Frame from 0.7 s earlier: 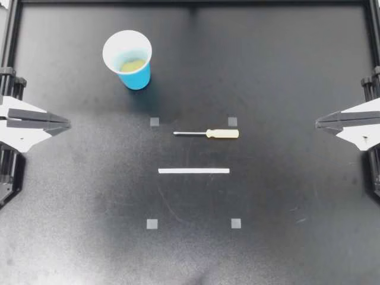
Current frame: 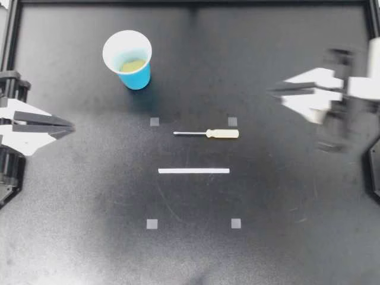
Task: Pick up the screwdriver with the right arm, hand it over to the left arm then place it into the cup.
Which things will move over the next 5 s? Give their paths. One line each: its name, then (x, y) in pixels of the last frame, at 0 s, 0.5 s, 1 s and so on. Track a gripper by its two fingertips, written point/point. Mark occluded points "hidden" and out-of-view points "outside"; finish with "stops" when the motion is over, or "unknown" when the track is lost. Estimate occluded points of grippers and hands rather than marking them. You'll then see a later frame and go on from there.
yellow-handled screwdriver: (207, 134) (207, 134) (207, 134) (207, 134) (206, 133) (205, 133) (198, 134) (186, 138) (178, 138) (171, 136) (166, 135)
robot's left gripper: (66, 125)/(66, 132) (74, 130)/(73, 136) (74, 131)/(73, 137) (74, 131)/(74, 137) (74, 131)/(73, 137) (74, 131)/(73, 137) (100, 118)/(99, 147) (141, 110)/(142, 150) (156, 108)/(157, 149) (159, 114)/(159, 149) (159, 130)/(159, 133)
robot's right gripper: (275, 93)/(276, 87) (225, 120)/(231, 86) (214, 133)/(217, 103) (212, 139)/(214, 110) (213, 141)/(214, 118) (213, 132)/(213, 127) (208, 141)/(209, 136) (198, 145)/(199, 139) (182, 144)/(182, 138) (176, 139)/(176, 133) (175, 140)/(175, 133)

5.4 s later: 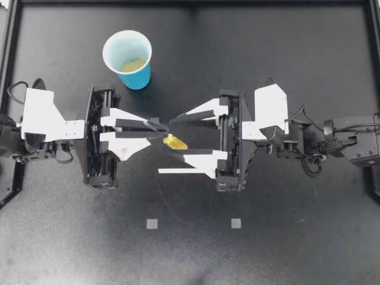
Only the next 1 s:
yellow-handled screwdriver: (166, 135) (137, 89) (115, 45)
robot's left gripper: (159, 131)/(159, 133) (135, 90)/(136, 93) (104, 33)/(105, 35)
robot's right gripper: (173, 156)/(177, 115) (204, 150)/(207, 106) (227, 147)/(229, 102)

